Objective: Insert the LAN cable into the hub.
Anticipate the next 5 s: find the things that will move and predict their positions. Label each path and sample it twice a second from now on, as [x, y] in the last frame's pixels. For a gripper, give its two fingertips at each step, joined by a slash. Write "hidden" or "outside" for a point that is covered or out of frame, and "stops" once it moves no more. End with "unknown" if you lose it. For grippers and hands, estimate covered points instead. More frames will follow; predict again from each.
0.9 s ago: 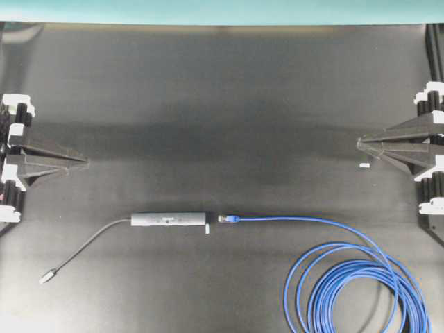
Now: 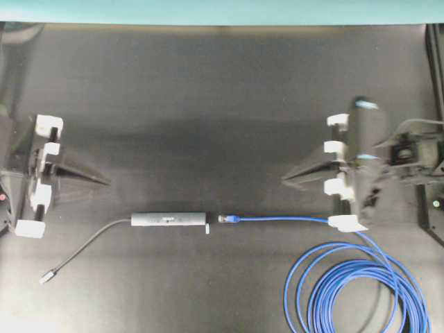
silver USB hub: [168, 219] [168, 219] [168, 219] [168, 219] [168, 219] [166, 215] [163, 211] [161, 209] [159, 208] [165, 207] [171, 205]
robot's left gripper: [119, 175]/[117, 188] [119, 171]/[113, 204] [144, 188]/[140, 219] [166, 199]/[162, 229] [174, 204]/[172, 232] [177, 212]/[175, 227] [174, 199]/[173, 216] [169, 197]/[168, 214] [168, 197]/[166, 214] [175, 194]/[174, 211] [180, 194]/[178, 212]
robot's right gripper: [283, 183]/[283, 175] [271, 210]/[271, 162] [270, 213]/[272, 166] [270, 214]/[272, 167] [270, 216]/[272, 169] [266, 217]/[268, 171] [246, 228]/[246, 185] [231, 235]/[232, 196] [233, 230]/[233, 220] [235, 218]/[236, 208] [224, 216]/[225, 206]

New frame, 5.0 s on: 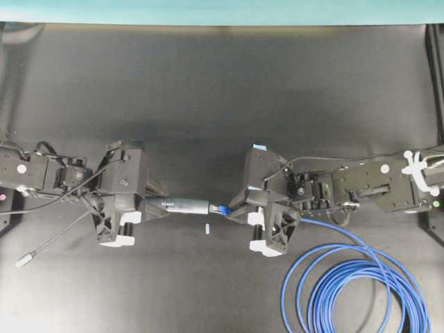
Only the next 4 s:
silver USB hub: [171, 205] [172, 205] [173, 204] [174, 203] [174, 201] [174, 199] [174, 198] [175, 198] [178, 196]
robot's left gripper: [180, 194]/[179, 211] [182, 195]/[180, 212] [185, 193]/[183, 210] [189, 193]/[187, 210] [191, 191]/[188, 208] [193, 189]/[190, 206] [193, 189]/[189, 206] [196, 188]/[193, 205] [203, 187]/[200, 204]
robot's right gripper: [224, 216]/[225, 206] [223, 216]/[224, 206] [223, 214]/[224, 204] [223, 215]/[224, 205] [225, 213]/[225, 203] [224, 210]/[225, 200] [222, 207]/[223, 197] [216, 205]/[217, 195] [214, 202]/[215, 192]

